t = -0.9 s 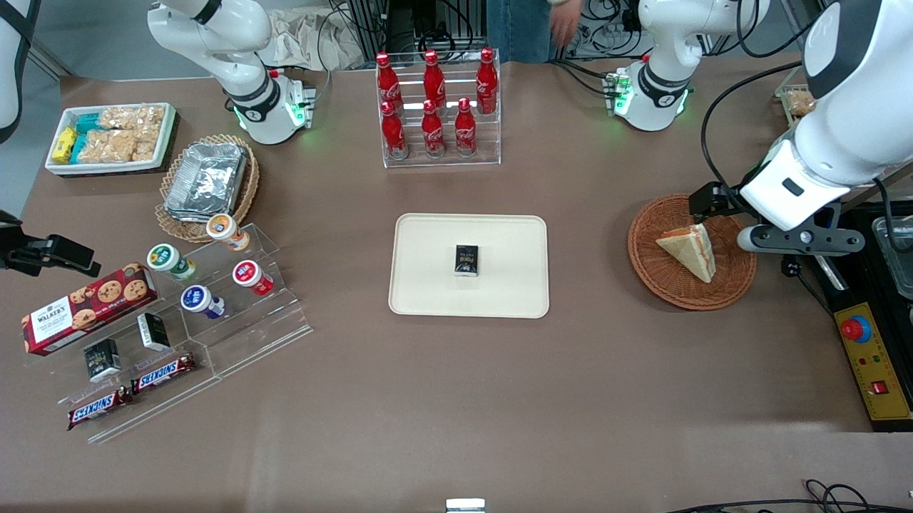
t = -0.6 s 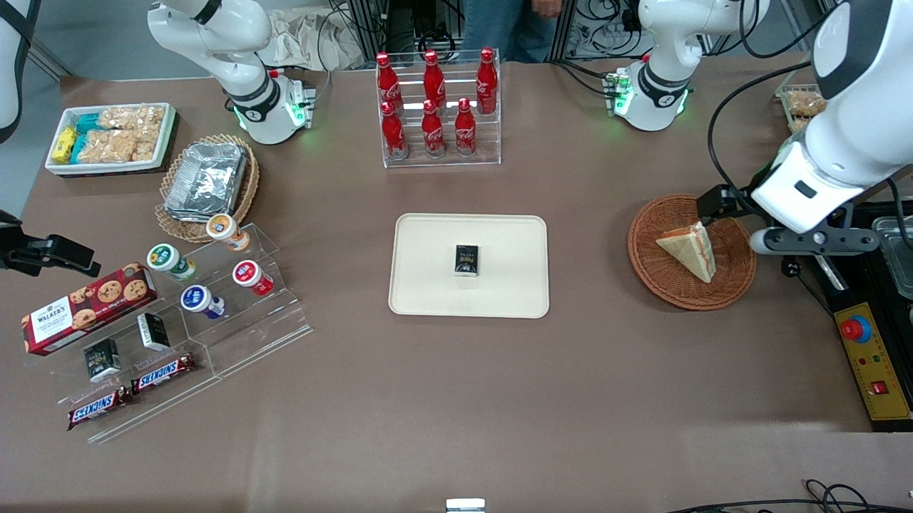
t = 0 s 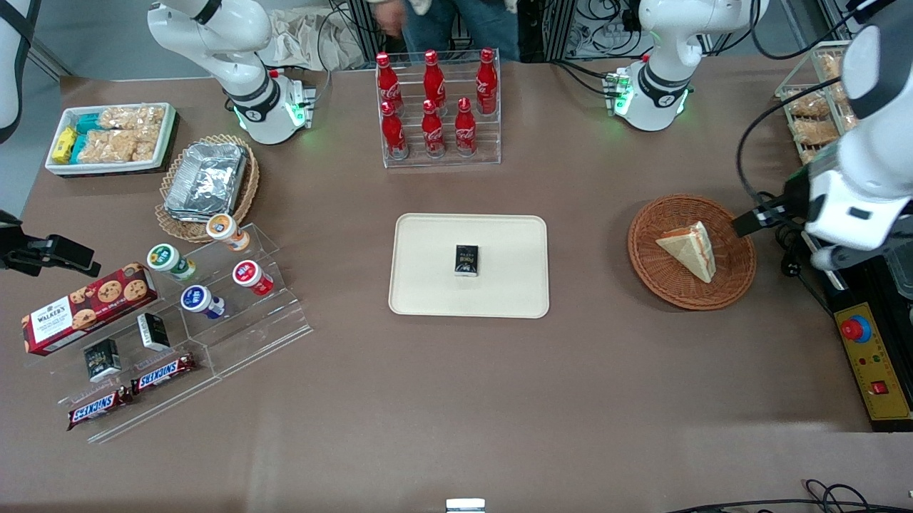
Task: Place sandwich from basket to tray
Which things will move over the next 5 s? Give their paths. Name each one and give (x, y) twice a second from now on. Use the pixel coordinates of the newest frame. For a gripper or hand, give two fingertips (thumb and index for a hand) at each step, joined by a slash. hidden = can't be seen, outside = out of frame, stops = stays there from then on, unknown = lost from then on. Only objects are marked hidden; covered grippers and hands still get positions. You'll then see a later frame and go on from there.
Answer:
triangular wrapped sandwich: (690, 251) (690, 251) (690, 251) (690, 251) (690, 251) (691, 251) (682, 249) (652, 245) (622, 240) (577, 245) (526, 258)
human hand on the left: (402, 24)/(397, 36) outside (452, 30)/(445, 41) (449, 24)/(442, 36) (417, 17)/(412, 28) (380, 17)/(375, 28) (379, 20)/(374, 31) (380, 19)/(376, 31) (382, 19)/(377, 30) (384, 22)/(380, 33) (388, 27)/(384, 38)
gripper: (740, 231)/(790, 209) (752, 204)/(784, 171) (739, 207)/(765, 171) (706, 234)/(728, 201) (687, 244)/(708, 214) (678, 245)/(698, 218) (682, 243)/(692, 232) (706, 233)/(714, 228) (648, 220)/(657, 218) (558, 209)/(567, 209) (524, 236)/(532, 236)

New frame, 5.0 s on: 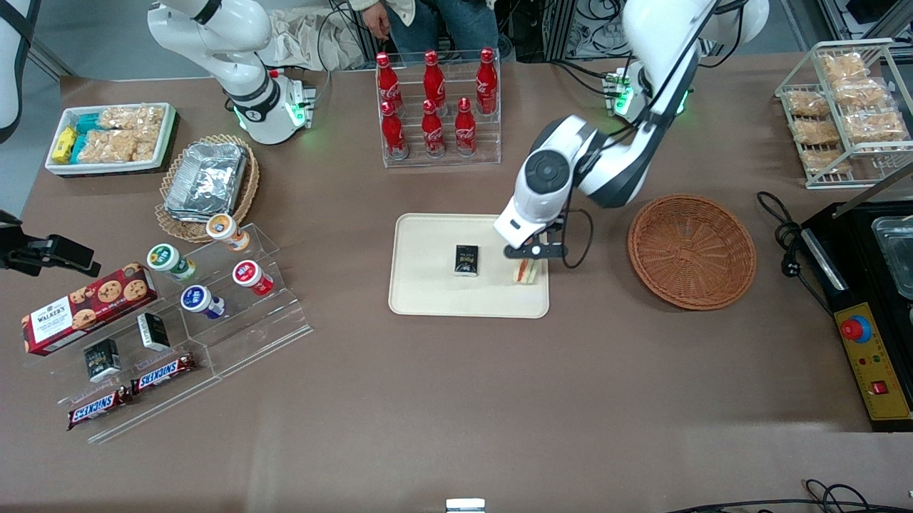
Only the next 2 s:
human hand on the left: (388, 27)/(384, 38) (386, 27)/(382, 38) (388, 26)/(383, 38) (403, 26)/(399, 38) (412, 26)/(408, 38)
gripper: (525, 234)/(533, 234) (523, 244)/(531, 243) (507, 251)/(537, 247) (521, 254)/(565, 242) (606, 241)/(657, 235)

